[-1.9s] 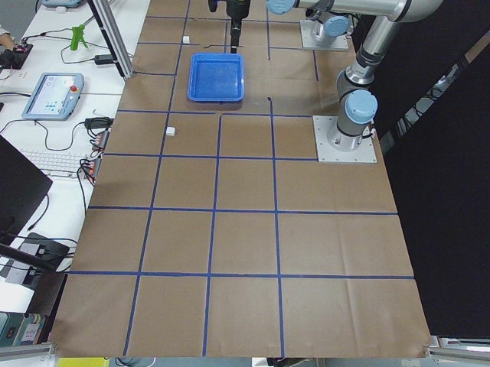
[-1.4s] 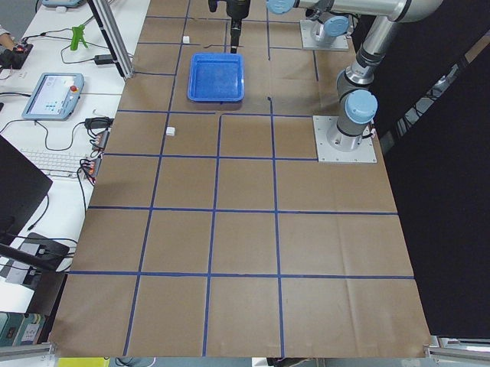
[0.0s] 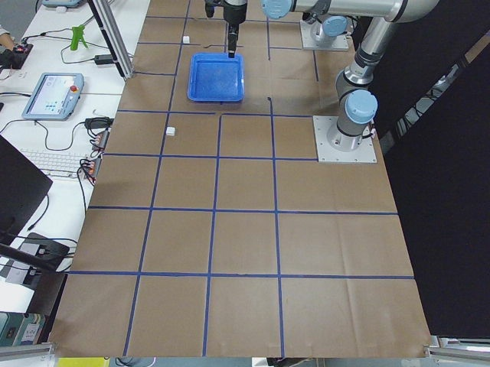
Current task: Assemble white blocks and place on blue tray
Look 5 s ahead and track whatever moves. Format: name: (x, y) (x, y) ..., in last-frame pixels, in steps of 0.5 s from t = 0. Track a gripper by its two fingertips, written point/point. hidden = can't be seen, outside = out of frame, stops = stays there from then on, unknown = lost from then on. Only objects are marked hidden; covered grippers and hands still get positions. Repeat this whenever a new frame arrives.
white block: (171, 131) (171, 131) (171, 131) (171, 131) (171, 131) (171, 131) (171, 131) (172, 126) (182, 109) (199, 88) (211, 78)
white block: (186, 40) (186, 40) (186, 40) (186, 40) (186, 40) (186, 40) (186, 40) (187, 39) (187, 37) (186, 28) (186, 23)
robot's left gripper: (231, 58)/(233, 43) (216, 78)/(217, 63) (194, 104)/(196, 89) (173, 127)/(177, 113) (169, 135)/(174, 121) (165, 138)/(169, 125) (166, 137)/(169, 130) (167, 133)/(169, 128) (177, 108)/(181, 104) (197, 81)/(204, 80) (209, 77)/(217, 78)
robot's right gripper: outside outside outside (195, 14)/(178, 14) (198, 30)/(182, 29) (197, 37)/(181, 35) (196, 41)/(181, 39) (194, 42)/(183, 41) (190, 41)/(184, 40) (188, 31)/(182, 30) (198, 23)/(191, 21)

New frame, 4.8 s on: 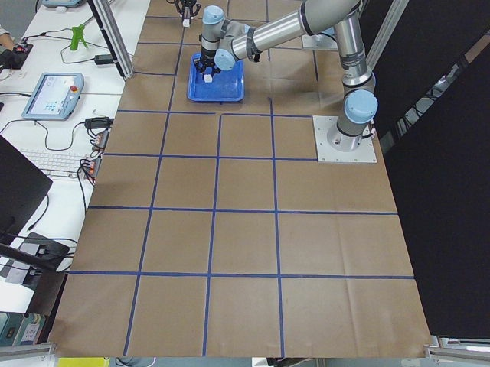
white block: (208, 78) (214, 78) (220, 79) stops
white block: (186, 23) hidden hidden hidden hidden hidden hidden hidden (219, 73) stops
robot's left gripper: (204, 78)/(212, 79) (215, 72)/(222, 73) (222, 75)/(229, 76) (222, 79)/(228, 80) (215, 76)/(232, 79) (215, 63)/(234, 65) (230, 53)/(251, 50) (232, 56)/(249, 47) (235, 57)/(241, 45) (235, 54)/(234, 40) (233, 53)/(232, 39)
robot's right gripper: (191, 26)/(185, 24) (205, 23)/(199, 22) (218, 35)/(211, 34) (220, 41)/(214, 40) (221, 42)/(214, 41) (220, 45)/(213, 43) (220, 55)/(214, 53) (222, 71)/(216, 69) (223, 76)/(217, 74) stops

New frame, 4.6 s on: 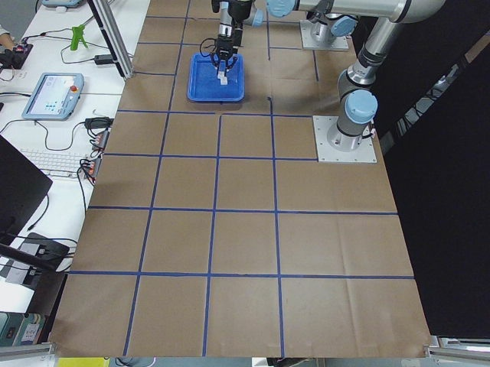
robot's right gripper: (225, 78)/(219, 76) (226, 78)/(219, 77) (227, 79)/(220, 77) (227, 79)/(220, 78) (227, 79)/(221, 78) (227, 79)/(221, 78) (228, 80)/(221, 79) (229, 80)/(221, 78) (230, 80)/(221, 78) (230, 76)/(215, 73) (226, 60)/(209, 56)

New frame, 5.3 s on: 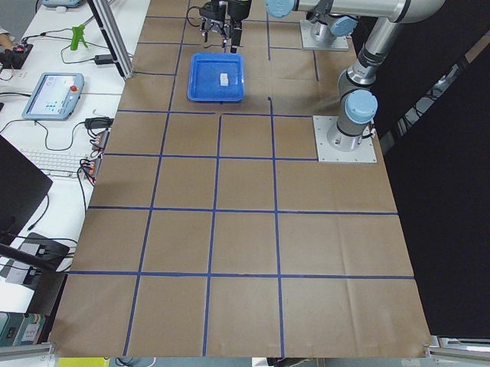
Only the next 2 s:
robot's right gripper: (223, 47)/(207, 42) (224, 24)/(213, 17) (231, 7)/outside outside outside

